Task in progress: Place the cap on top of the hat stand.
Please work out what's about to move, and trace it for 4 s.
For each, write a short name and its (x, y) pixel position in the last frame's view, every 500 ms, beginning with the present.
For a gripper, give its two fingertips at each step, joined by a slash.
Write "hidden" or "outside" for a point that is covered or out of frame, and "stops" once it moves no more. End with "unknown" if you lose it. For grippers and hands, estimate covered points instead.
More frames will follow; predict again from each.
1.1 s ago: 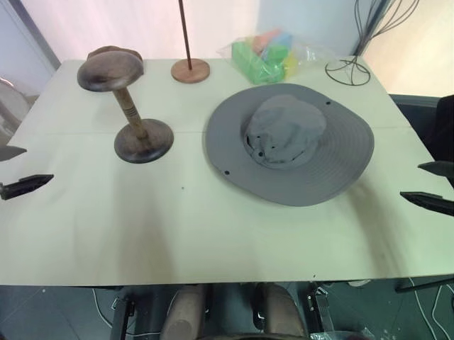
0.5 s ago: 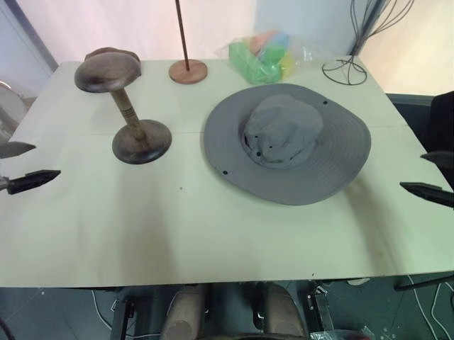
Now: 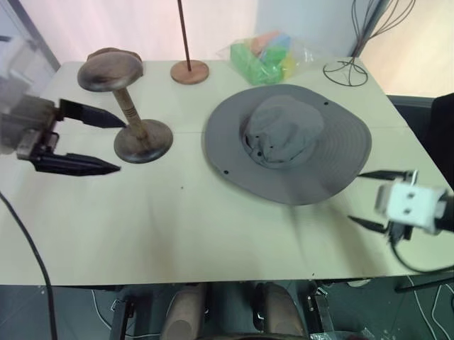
gray wide-brimmed hat: (287, 144) (287, 144) (284, 141) (274, 111) (229, 27) (89, 32) (89, 99) (87, 111) (89, 116)
left gripper: (127, 126)/(121, 169) (158, 140)/(146, 182) (165, 140)/(153, 181) (140, 129)/(135, 167) (55, 103)/(67, 128) outside outside outside outside
right gripper: (357, 175)/(347, 216) (323, 178)/(314, 212) (302, 169)/(297, 195) (295, 140)/(296, 145) (267, 18)/(265, 21) (143, 38)/(143, 42) (143, 101)/(144, 104) (137, 111)/(138, 114) (133, 117)/(135, 120)

